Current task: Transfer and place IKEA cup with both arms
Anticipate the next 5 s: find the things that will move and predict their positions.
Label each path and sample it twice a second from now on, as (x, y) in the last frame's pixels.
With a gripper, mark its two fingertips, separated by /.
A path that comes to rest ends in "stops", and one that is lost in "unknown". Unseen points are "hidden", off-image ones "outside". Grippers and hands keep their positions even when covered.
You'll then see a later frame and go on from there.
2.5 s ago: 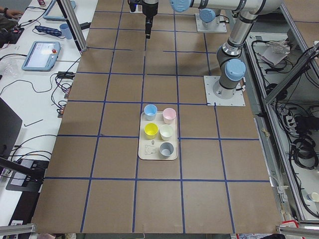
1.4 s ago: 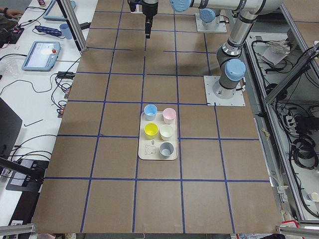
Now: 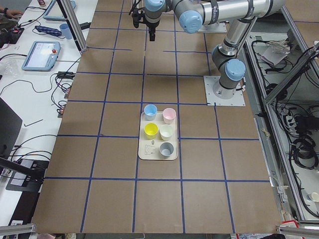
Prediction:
robot's left gripper: (151, 39)/(151, 24) (154, 29)/(151, 13) (157, 9)/outside (161, 6)/outside (162, 4)/outside (163, 4)/outside outside outside outside outside outside

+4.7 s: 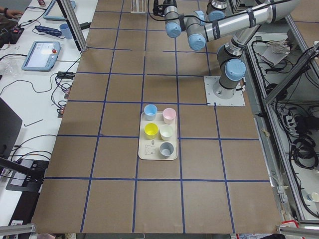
light blue cup: hidden hidden hidden hidden hidden hidden (159, 71) (156, 85) (152, 109) (149, 132) (147, 145)
robot's left gripper: outside outside outside outside (163, 14)/(163, 14) (160, 44)/(159, 44) (160, 70)/(160, 70) (155, 94)/(155, 94) (153, 127)/(153, 126) (146, 148)/(146, 147) (145, 153)/(145, 152)

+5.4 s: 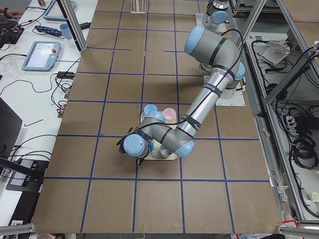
robot's left gripper: (146, 154)/(146, 153) (144, 158)/(148, 148) (144, 159)/(148, 148) (143, 158)/(147, 147) (135, 149)/(140, 137) (129, 108)/(134, 96) (138, 66)/(141, 57) (151, 49)/(153, 40) (153, 41)/(153, 32) stops

